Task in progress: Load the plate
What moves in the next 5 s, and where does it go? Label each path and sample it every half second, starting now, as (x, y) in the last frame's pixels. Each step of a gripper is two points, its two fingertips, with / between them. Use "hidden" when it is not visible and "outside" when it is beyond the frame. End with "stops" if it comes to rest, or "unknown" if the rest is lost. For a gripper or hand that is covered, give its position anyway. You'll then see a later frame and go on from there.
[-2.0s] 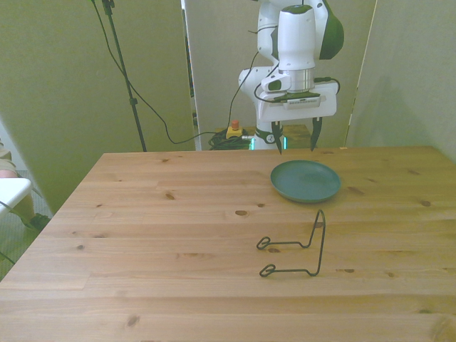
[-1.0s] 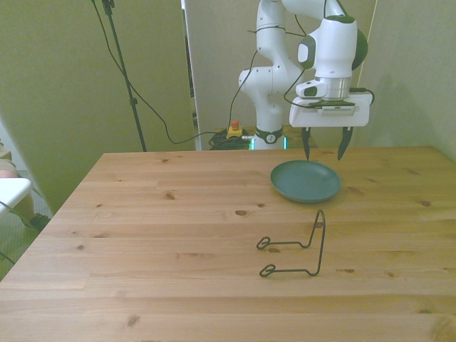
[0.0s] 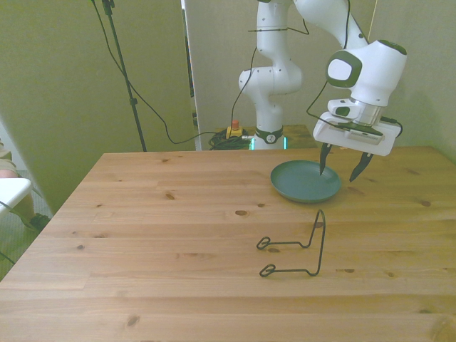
green plate: (306, 182) (306, 182) (306, 182) (305, 182) (303, 181) (300, 180) (304, 178) (314, 170) (327, 159) (338, 148) (323, 140)
robot gripper: (321, 175)/(351, 182) (316, 177)/(344, 187) (318, 179)/(344, 189) (321, 182)/(341, 189) (325, 185)/(335, 187) (328, 185)/(332, 185) (334, 178)/(338, 178) (345, 162)/(348, 161) (356, 143)/(359, 142) (363, 125)/(367, 123) (347, 114)/(350, 111)

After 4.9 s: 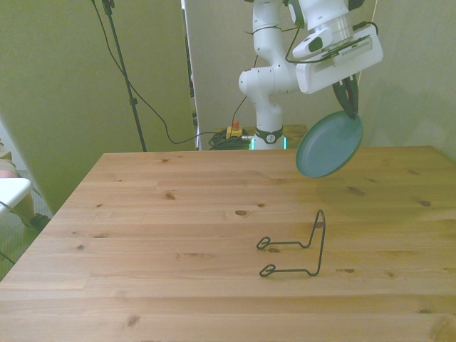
green plate: (329, 144) (301, 127) (284, 125) (274, 119) (274, 134) (274, 148) (277, 165) (288, 185) (291, 196) (293, 204) (296, 211)
robot gripper: (353, 119)/(357, 116) (320, 95)/(323, 92) (301, 90)/(305, 87) (291, 81)/(294, 77) (291, 93)/(295, 89) (291, 105)/(294, 101) (291, 120)/(295, 117) (300, 139)/(303, 136) (302, 150)/(306, 147) (304, 157)/(308, 155) (306, 165)/(309, 162)

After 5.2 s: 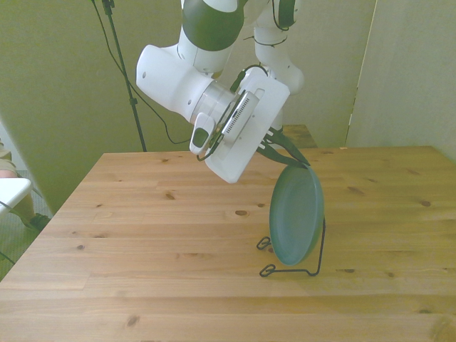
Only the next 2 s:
green plate: (296, 214) (297, 218) (297, 221) (296, 224) (295, 227)
robot gripper: (306, 168)/(310, 165) (307, 172)/(311, 169) (307, 175)/(311, 173) (307, 178)/(310, 176) (306, 181)/(309, 178)

